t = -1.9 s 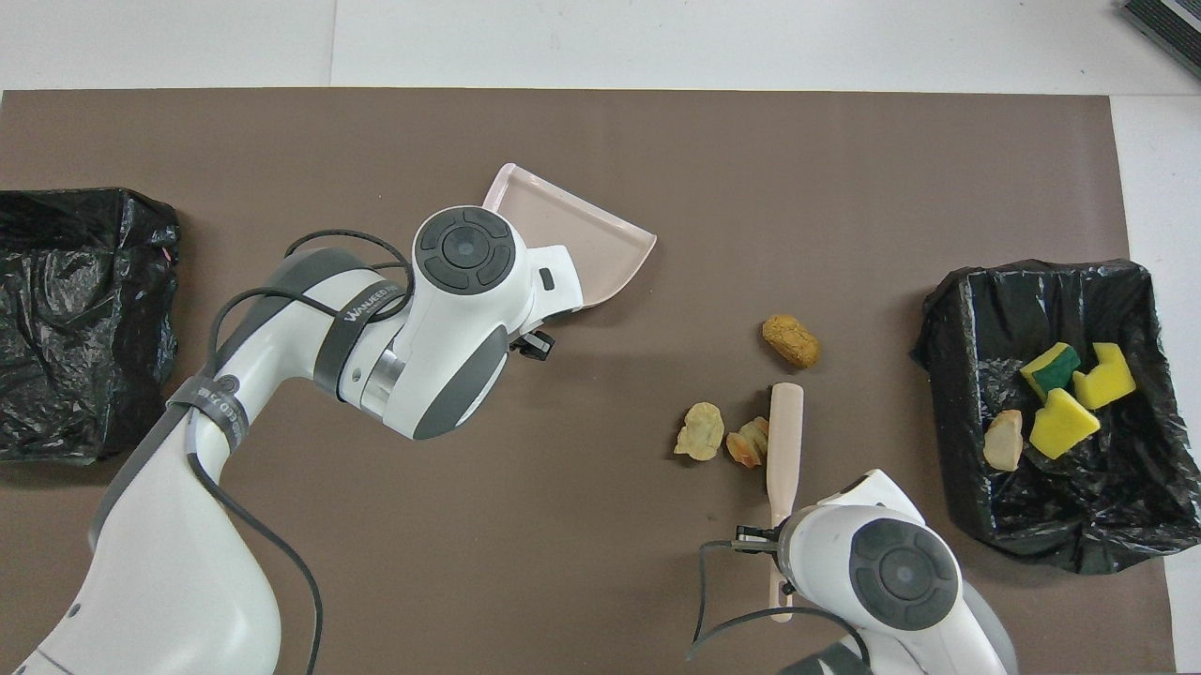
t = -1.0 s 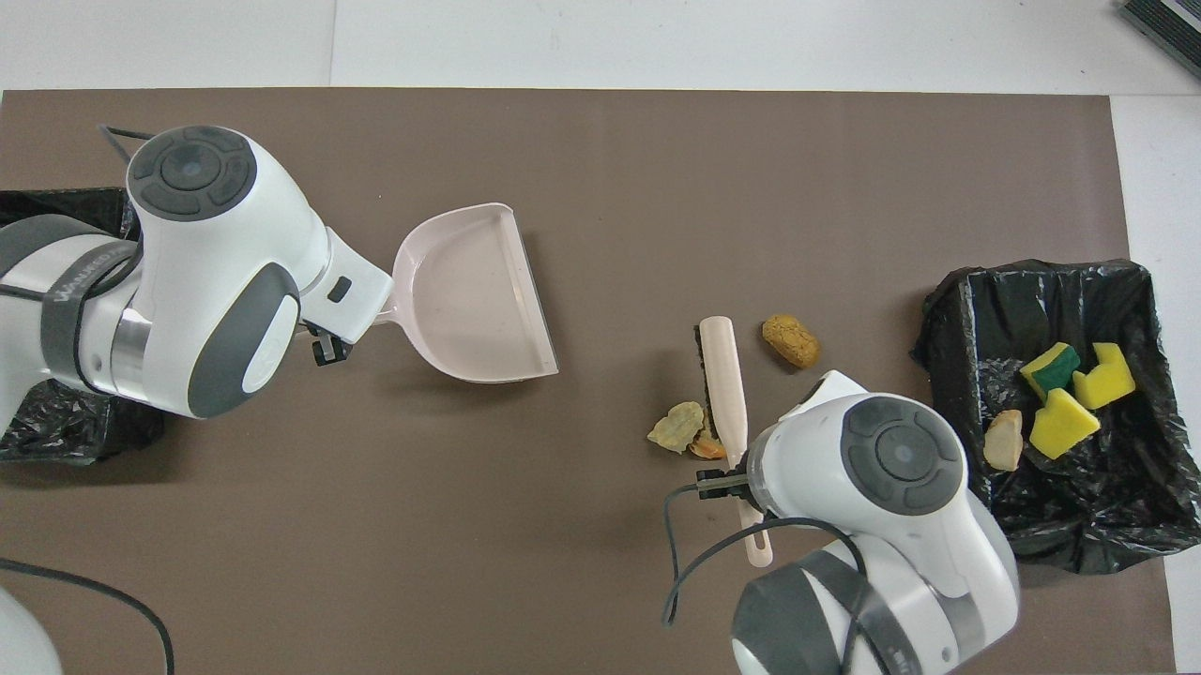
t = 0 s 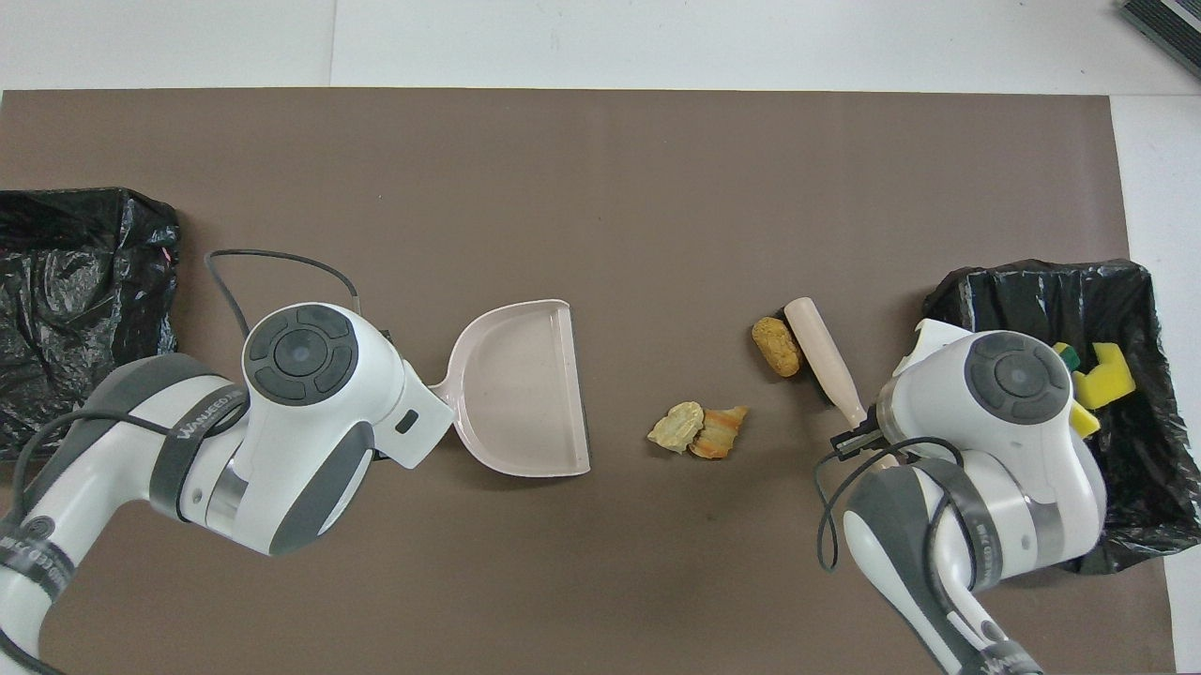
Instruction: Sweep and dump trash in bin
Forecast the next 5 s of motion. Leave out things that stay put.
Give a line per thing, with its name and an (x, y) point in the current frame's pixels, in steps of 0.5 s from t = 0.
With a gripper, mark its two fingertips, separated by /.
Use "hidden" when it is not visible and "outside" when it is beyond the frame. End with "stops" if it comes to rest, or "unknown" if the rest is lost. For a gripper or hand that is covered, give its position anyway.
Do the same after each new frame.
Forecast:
pink dustpan: (505, 390) (513, 383) (525, 390) (535, 396) (544, 401) (530, 388) (506, 365) (466, 337) (356, 292) (238, 261) (58, 323)
beige hand brush: (843, 390) (762, 403) (797, 392) (759, 432) (708, 467) (643, 457) (610, 443) (636, 429) (592, 499) (553, 562) (546, 574)
brown oval nugget: (775, 345) (685, 379) (672, 384) (663, 380) (653, 375) (599, 348) (551, 315) (491, 277) (375, 229) (274, 188) hidden
pale yellow food scrap: (676, 426) (662, 435) (661, 437) (652, 433) (642, 429) (552, 437) (513, 407) (467, 377) (362, 338) (270, 304) hidden
orange striped croissant piece: (719, 431) (707, 434) (706, 435) (692, 429) (676, 422) (602, 420) (564, 399) (521, 368) (417, 319) (298, 282) (76, 329)
robot's left gripper: (394, 410)/(392, 385) (401, 408)/(398, 383) (415, 414)/(413, 388) (431, 420)/(429, 395) (435, 422)/(433, 397) (431, 422)/(429, 397) (395, 396)/(389, 373) (368, 382)/(360, 359) (244, 342)/(231, 320) (37, 346)/(21, 323) outside
robot's right gripper: (869, 431)/(852, 439) (784, 443)/(768, 453) (824, 439)/(804, 444) (808, 501)/(788, 501) (722, 516)/(703, 515) (610, 500)/(591, 497) (589, 493)/(569, 489) (663, 474)/(641, 473) (605, 558)/(584, 558) (553, 643)/(533, 644) (558, 637)/(533, 638)

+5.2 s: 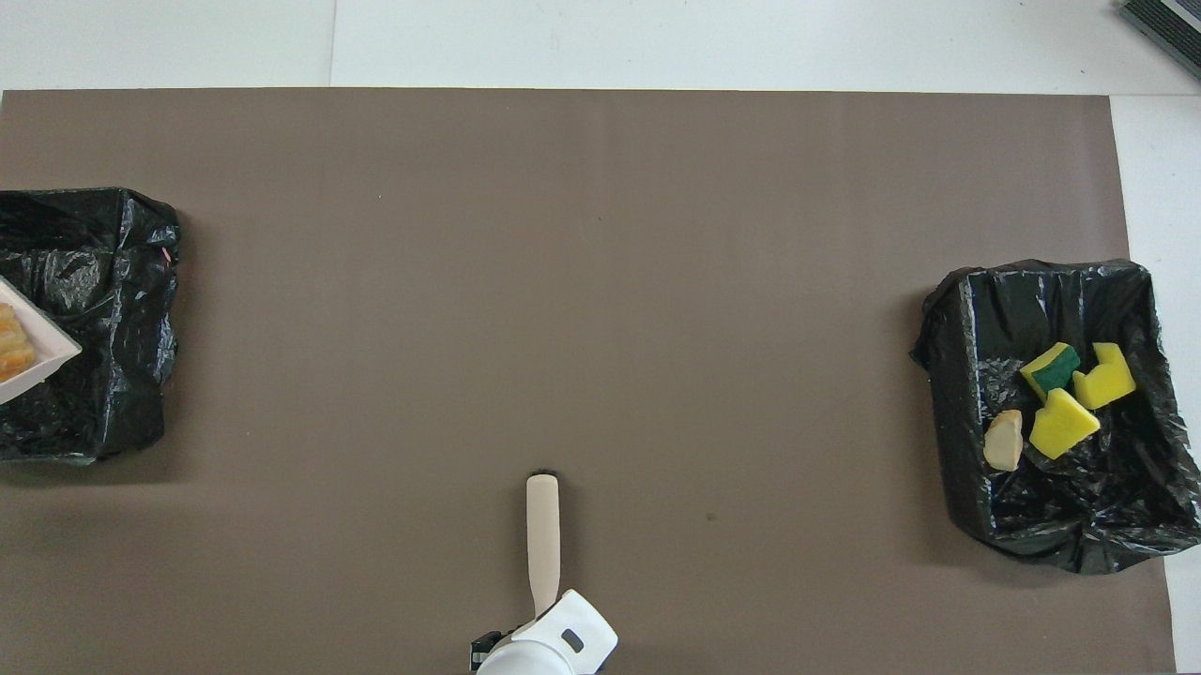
pink dustpan: (4, 341) (4, 420) (2, 431) hidden (49, 333) (350, 272) (515, 299) (541, 314) stops
brown oval nugget: hidden hidden (52, 304) (73, 294) (77, 292) hidden (77, 292) stops
orange striped croissant piece: (9, 343) (2, 401) (77, 383) (88, 381) (88, 381) hidden (88, 381) stops
robot's left gripper: outside outside outside outside outside (315, 372)/(282, 362) (530, 393)/(502, 392) (552, 413)/(527, 413) (555, 406)/(530, 407) (552, 404)/(528, 406) (559, 408)/(519, 410)
robot's right gripper: (565, 635)/(525, 635) (628, 552)/(553, 556) (739, 439)/(656, 458) (884, 353)/(803, 384) (1020, 327)/(935, 341) (1112, 306)/(1022, 305) (1155, 320)/(1061, 317) (1115, 317)/(1021, 320) (1084, 325)/(989, 324) stops

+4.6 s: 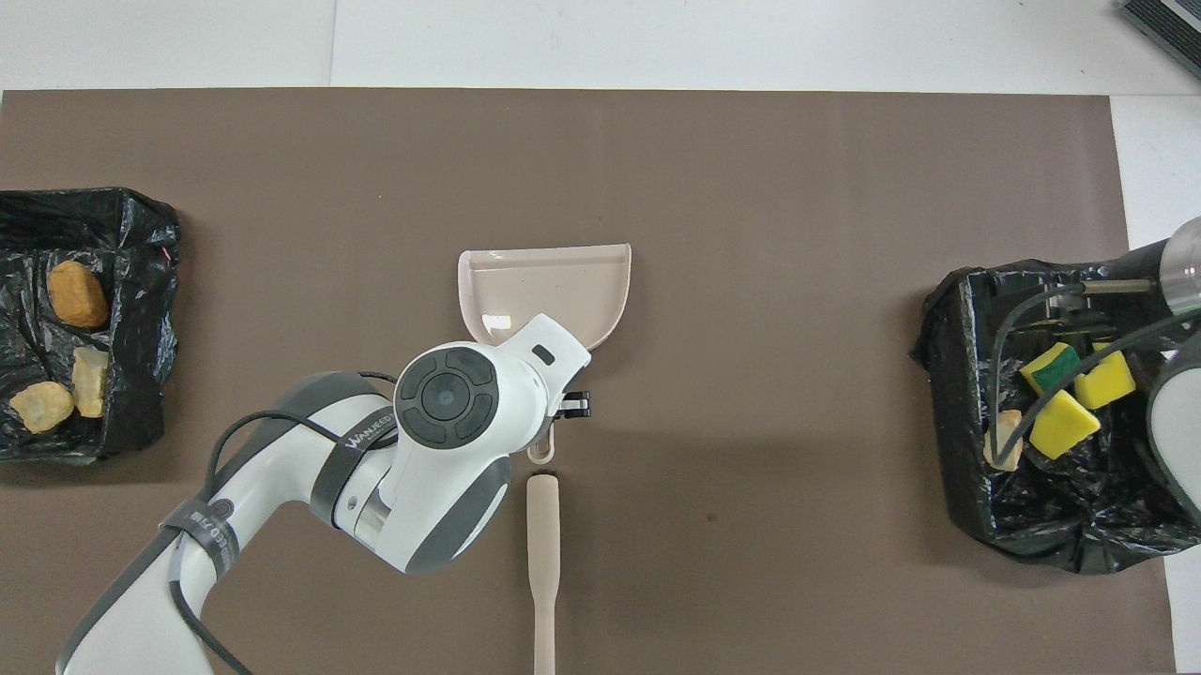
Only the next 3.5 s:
robot's left gripper: (552, 405)/(528, 407) (563, 408)/(513, 411) (485, 373)/(407, 379) (348, 359)/(260, 353) (256, 339)/(155, 335) (138, 349)/(31, 344) (131, 362)/(22, 356) (101, 361)/outside
robot's right gripper: (1089, 326)/(994, 324) (1089, 326)/(994, 324) (1089, 326)/(994, 324) (1089, 326)/(994, 324) (1088, 326)/(993, 324) (1092, 338)/(997, 336) (1110, 342)/(1012, 339) (1108, 341)/(1010, 338)

